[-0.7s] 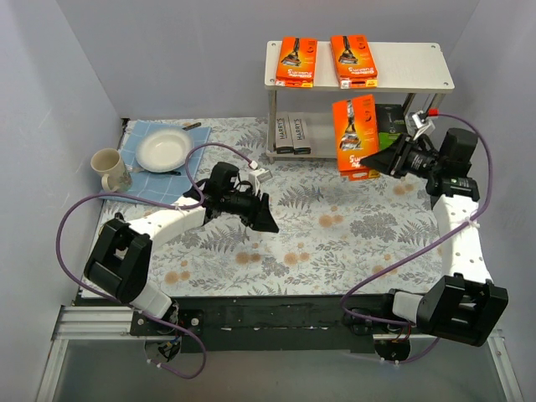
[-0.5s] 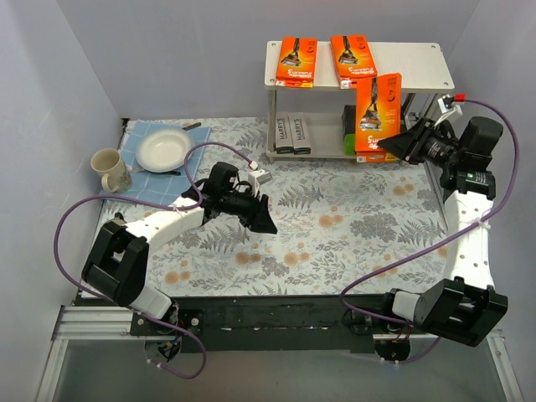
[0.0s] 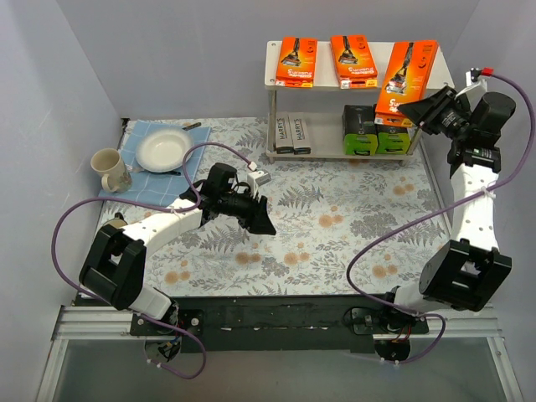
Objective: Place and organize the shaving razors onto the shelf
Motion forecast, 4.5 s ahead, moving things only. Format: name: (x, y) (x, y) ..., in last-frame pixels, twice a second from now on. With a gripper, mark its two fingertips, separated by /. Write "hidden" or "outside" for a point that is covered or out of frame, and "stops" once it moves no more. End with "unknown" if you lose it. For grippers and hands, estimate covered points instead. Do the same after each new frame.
orange razor box: (406, 83) (411, 63) (414, 54) (415, 60) stops
robot's right gripper: (400, 106)/(404, 108) (407, 83)/(410, 86) (410, 69)/(416, 74) (419, 58)/(436, 70) (414, 64)/(440, 74) (403, 52)/(435, 58) (396, 63)/(422, 65) (397, 69)/(418, 67) (402, 71)/(422, 68) (399, 69)/(424, 67)

